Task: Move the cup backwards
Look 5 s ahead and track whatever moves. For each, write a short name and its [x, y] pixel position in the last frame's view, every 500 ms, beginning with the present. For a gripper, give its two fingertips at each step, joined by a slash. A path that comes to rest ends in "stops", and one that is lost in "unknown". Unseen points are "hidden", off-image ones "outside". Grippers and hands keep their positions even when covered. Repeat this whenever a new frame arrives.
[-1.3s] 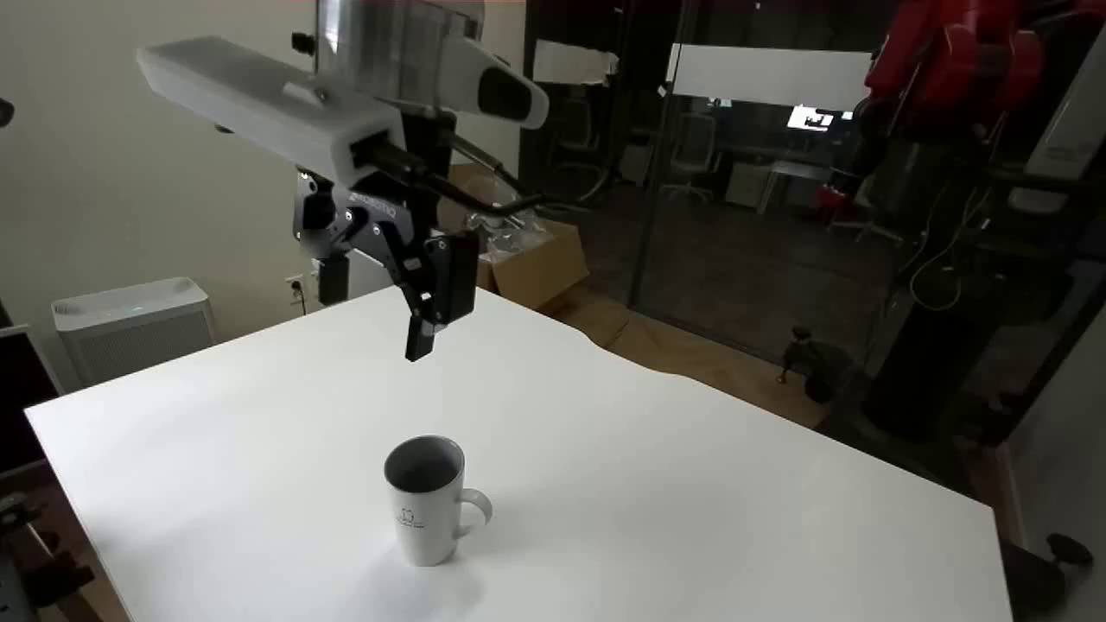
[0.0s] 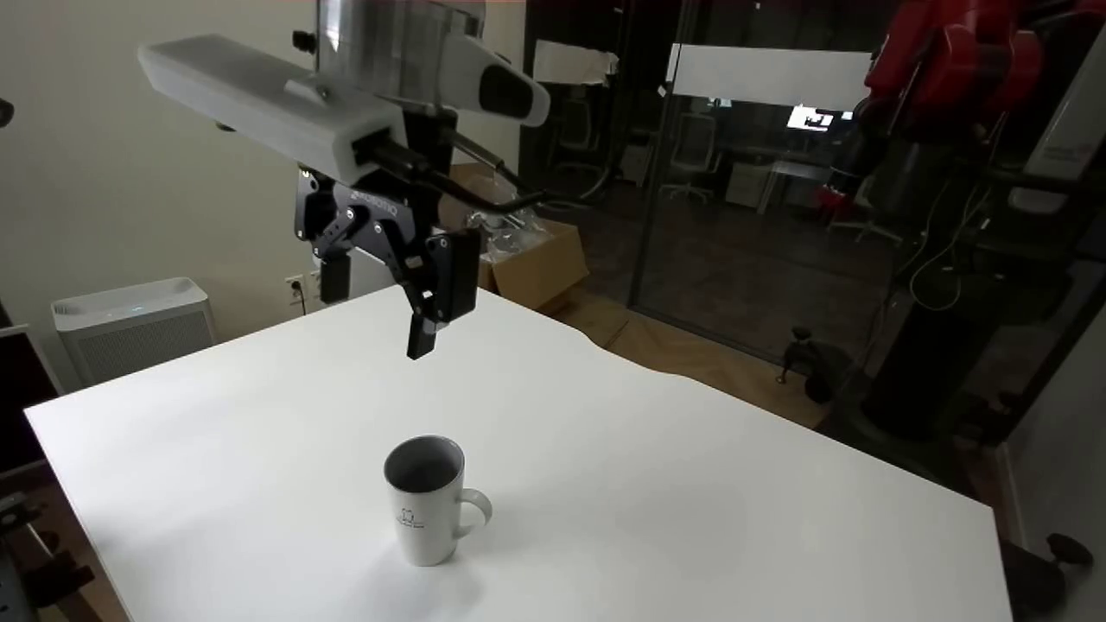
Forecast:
white mug: [430, 501] [430, 501] [430, 501] [430, 501] [430, 501] [430, 501] [436, 497] [443, 490] [451, 484] [451, 481] [463, 472]
black two-finger gripper: [332, 301]/[418, 356] [388, 297]/[467, 340] [398, 339]/[466, 378] [386, 384]/[446, 423] [375, 402]/[437, 442] [370, 431]/[434, 469] [381, 446]/[431, 475] [397, 454]/[427, 470] [413, 461]/[423, 465] [413, 459]/[423, 463] [427, 449]/[437, 453]

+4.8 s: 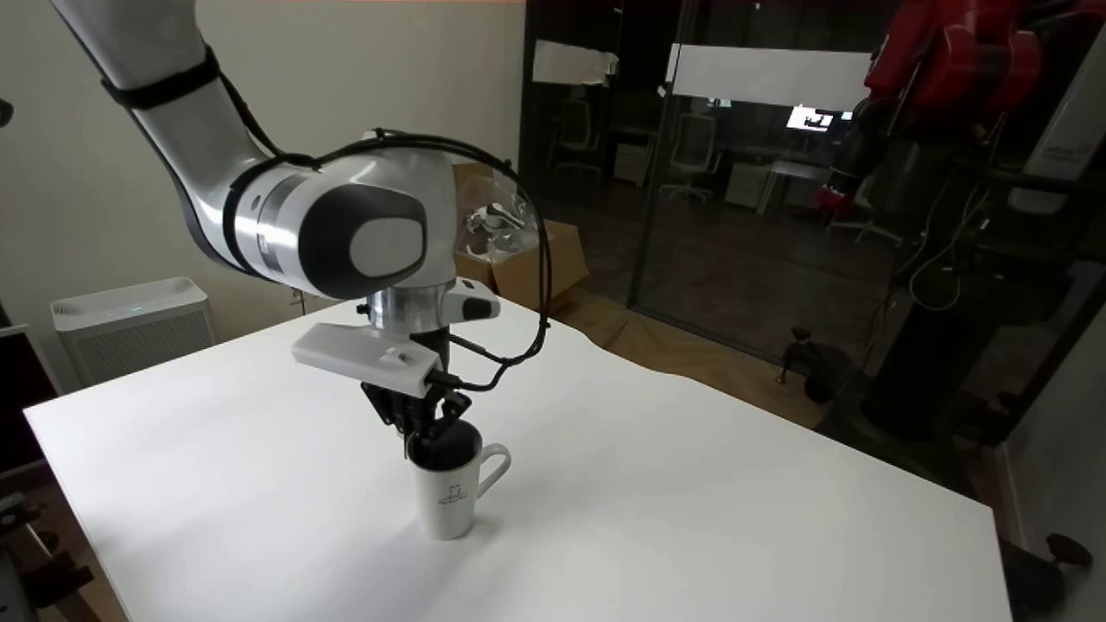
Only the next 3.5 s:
white mug: [451, 479] [480, 463] [510, 447] [538, 431] [549, 424] [559, 418] stops
black two-finger gripper: [413, 458]/[423, 461] [448, 437]/[458, 440] [484, 415]/[492, 419] [518, 395]/[524, 399] [530, 393]/[536, 396] [538, 386]/[548, 394] [530, 362]/[556, 385] [518, 332]/[553, 363]

